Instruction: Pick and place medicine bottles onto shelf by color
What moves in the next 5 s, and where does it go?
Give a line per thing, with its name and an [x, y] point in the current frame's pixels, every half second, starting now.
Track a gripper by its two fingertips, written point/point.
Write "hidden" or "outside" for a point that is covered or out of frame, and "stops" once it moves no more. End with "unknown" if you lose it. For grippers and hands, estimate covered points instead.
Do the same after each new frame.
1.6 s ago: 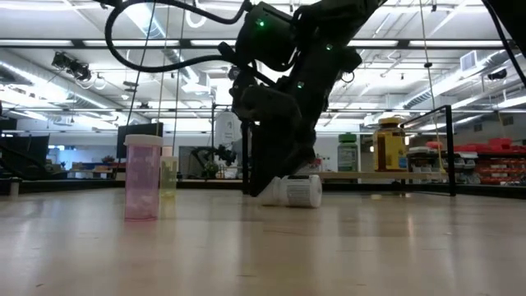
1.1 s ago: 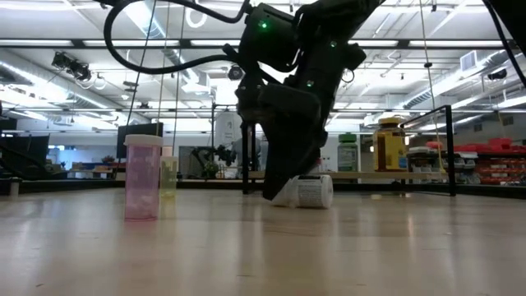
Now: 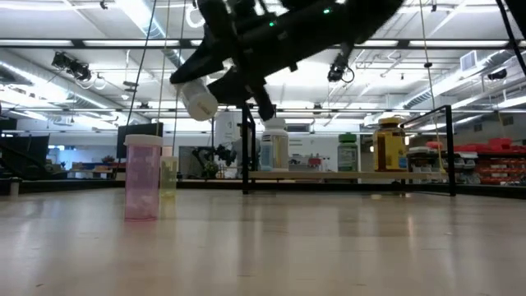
small white medicine bottle: [196, 95] [231, 128] [267, 161] [291, 176] [298, 177] [298, 177] [298, 177] [298, 177] [298, 177] [298, 177] [303, 177]
robot's left gripper: outside outside [180, 35]/[205, 9] [184, 45]/[212, 19] [188, 21]/outside outside outside outside outside stops
robot's right gripper: [174, 81]/[187, 97] [232, 102]/[248, 113] [256, 155]/[272, 160] [260, 145]/[279, 153] [261, 39]/[283, 63] [262, 56]/[278, 81] [306, 84]/[313, 107] [291, 118]/[307, 137] [282, 139]/[306, 152] [293, 158]/[319, 167] [302, 173]/[324, 180]

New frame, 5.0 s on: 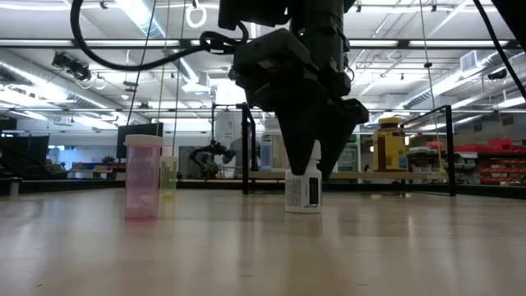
small white medicine bottle: [303, 177] [301, 177] [299, 177] [299, 176] [312, 173] [324, 170] [333, 163] [329, 144] [325, 125] [311, 123] [309, 128]
robot's right gripper: [302, 173]/[324, 180] [299, 173]/[319, 180] [305, 174]/[323, 179] [282, 169]/[307, 179] [272, 169]/[298, 178] [281, 171]/[299, 177] [315, 156]/[327, 160] [297, 126]/[310, 131] [314, 122]/[326, 125] [304, 121]/[316, 125] [302, 126]/[313, 129]

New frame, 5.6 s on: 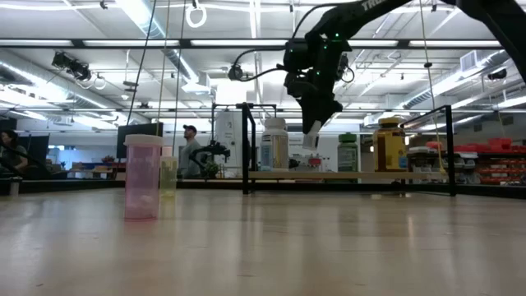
small white medicine bottle: [312, 135] [315, 152] [306, 151] [307, 152] [318, 157] [318, 157] [314, 157] stops
robot's right gripper: [303, 133]/[310, 135] [309, 151]/[313, 151] [299, 148]/[302, 149] [301, 149]/[304, 150] [313, 156]/[316, 156] [313, 156]/[316, 156] [308, 155]/[312, 156] [308, 155]/[312, 156] [309, 155]/[315, 157] [308, 150]/[316, 152] [309, 125]/[319, 131]

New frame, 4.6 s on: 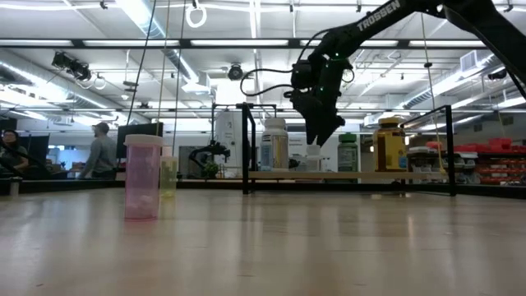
robot's left gripper: outside outside outside outside outside outside [168, 12]/outside [145, 91]/[156, 67] [151, 129]/[165, 121] [157, 157]/[171, 154] [166, 160]/[179, 157]
robot's right gripper: [307, 144]/[316, 147] [311, 119]/[322, 125] [301, 87]/[314, 97] [278, 65]/[290, 80] [275, 53]/[283, 70] [288, 52]/[295, 69] [352, 64]/[360, 80] [434, 55]/[437, 67] outside outside outside

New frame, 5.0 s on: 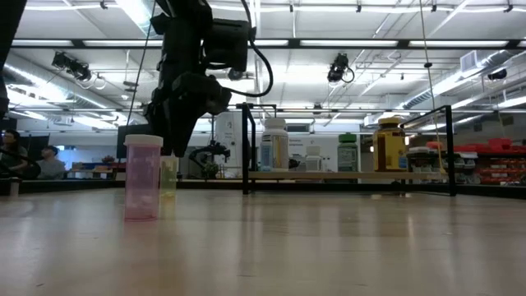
translucent yellow pill vial: [168, 177] [168, 177] [168, 177] [169, 177] [170, 177] [185, 164] [210, 144] [234, 123] [273, 99] [288, 128] [296, 146]
robot's left gripper: [166, 160]/[179, 157] [164, 159]/[174, 158] [152, 168]/[159, 169] [161, 171]/[168, 171] [163, 171]/[168, 171] [165, 171]/[168, 171] [158, 170]/[161, 169] [230, 118]/[236, 112] [267, 95]/[272, 89] [285, 123]/[291, 119] [294, 141]/[298, 140]

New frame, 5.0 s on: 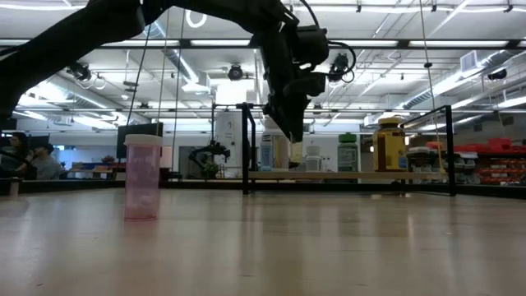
translucent yellow pill vial: [296, 146] [296, 147] [293, 148] [292, 150] [291, 153] stops
robot's left gripper: [294, 141]/[298, 140] [295, 140]/[299, 140] [293, 142]/[297, 142] [289, 154]/[293, 154] [288, 154]/[293, 154] [288, 154]/[293, 154] [285, 154]/[291, 155] [284, 147]/[291, 148] [285, 129]/[292, 129] [293, 89]/[301, 85] [270, 5]/outside
robot's right gripper: outside outside outside outside outside outside outside outside outside outside outside/[433, 20]

